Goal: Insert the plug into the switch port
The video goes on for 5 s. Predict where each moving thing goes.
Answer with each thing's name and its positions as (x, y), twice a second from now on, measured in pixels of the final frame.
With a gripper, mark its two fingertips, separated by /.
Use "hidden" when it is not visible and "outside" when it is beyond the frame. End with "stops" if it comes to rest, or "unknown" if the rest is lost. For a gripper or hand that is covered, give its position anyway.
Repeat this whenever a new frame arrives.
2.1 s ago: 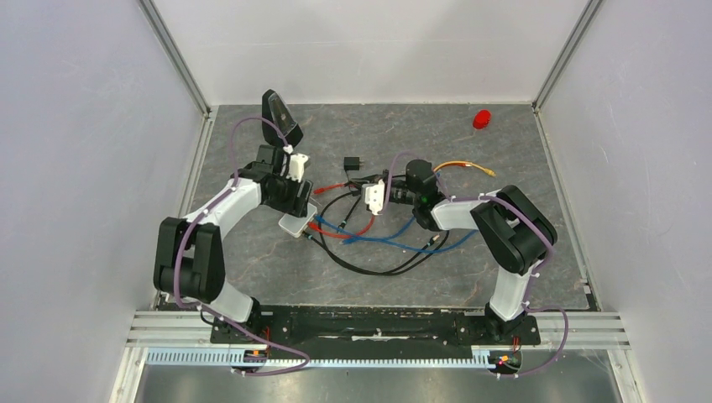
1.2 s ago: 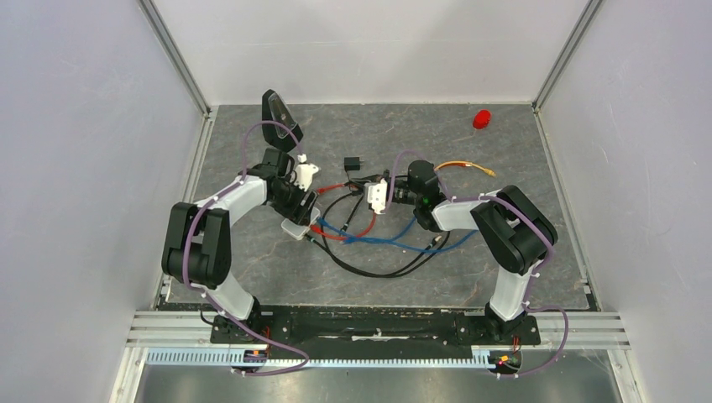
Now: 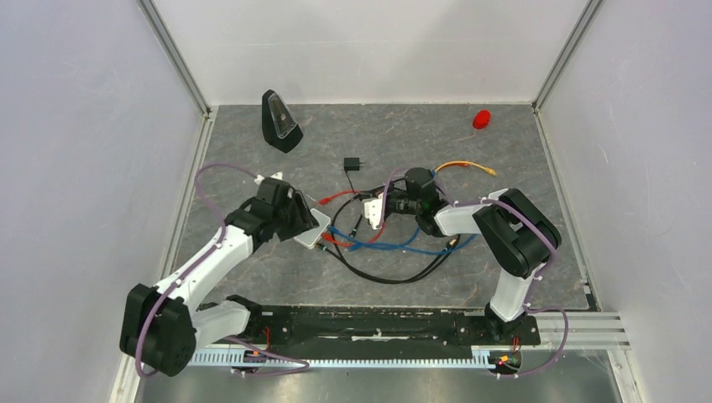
white network switch: (311, 228) hidden hidden hidden hidden hidden (315, 207) (315, 209) stops
blue network cable: (378, 237) (378, 237) (378, 237) (378, 237) (377, 244) (376, 251) stops
black network cable: (388, 239) (388, 239) (388, 239) (388, 239) (383, 251) (376, 263) stops
robot's left gripper: (302, 230)/(316, 223) (313, 243)/(319, 236) (320, 246)/(325, 240) (318, 247)/(323, 242) (311, 245)/(311, 245) (306, 236)/(306, 236) (305, 225)/(305, 225) (306, 228)/(306, 228) stops
robot's right gripper: (360, 194)/(360, 193) (366, 195)/(366, 195) (366, 196)/(366, 195) (366, 196)/(366, 195) (363, 198)/(363, 197) (353, 196)/(353, 196) (343, 201)/(343, 201) (343, 203)/(343, 203) (343, 204)/(343, 204) (341, 204)/(341, 204) (338, 208)/(338, 208)

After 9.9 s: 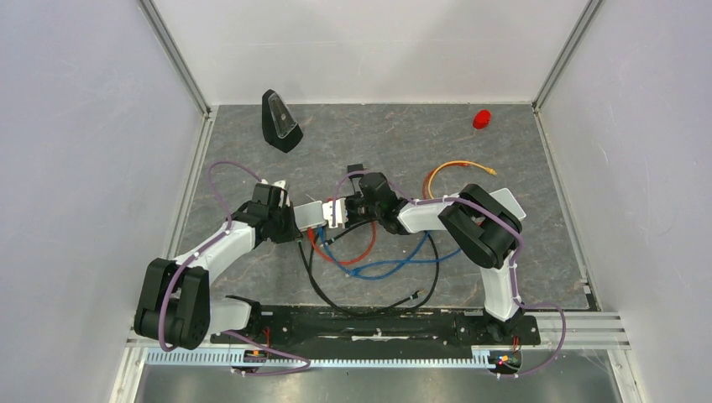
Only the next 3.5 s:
white network switch: (308, 215) (307, 217) (305, 219) (299, 207) (279, 187) (255, 191) (255, 193) hidden
small black plug: hidden hidden hidden hidden (299, 180) (272, 178) (274, 179) hidden
red network cable: (343, 232) (342, 232) (341, 232) (336, 227) (320, 212) (300, 197) stops
blue network cable: (374, 254) (374, 254) (374, 254) (370, 250) (352, 236) (329, 220) stops
black network cable: (370, 266) (370, 267) (369, 269) (364, 264) (348, 249) (333, 236) stops
robot's left gripper: (301, 236)/(301, 236) (300, 238)/(300, 238) (301, 241)/(301, 241) (298, 238)/(298, 238) (265, 192)/(265, 192) (238, 207)/(257, 195) (287, 164)/(307, 161) (308, 186)/(324, 192)
robot's right gripper: (332, 209)/(332, 209) (330, 211)/(330, 210) (325, 210)/(325, 210) (321, 215)/(320, 211) (347, 183)/(354, 167) (365, 186)/(387, 162) (413, 179)/(447, 168) (436, 190)/(472, 184)

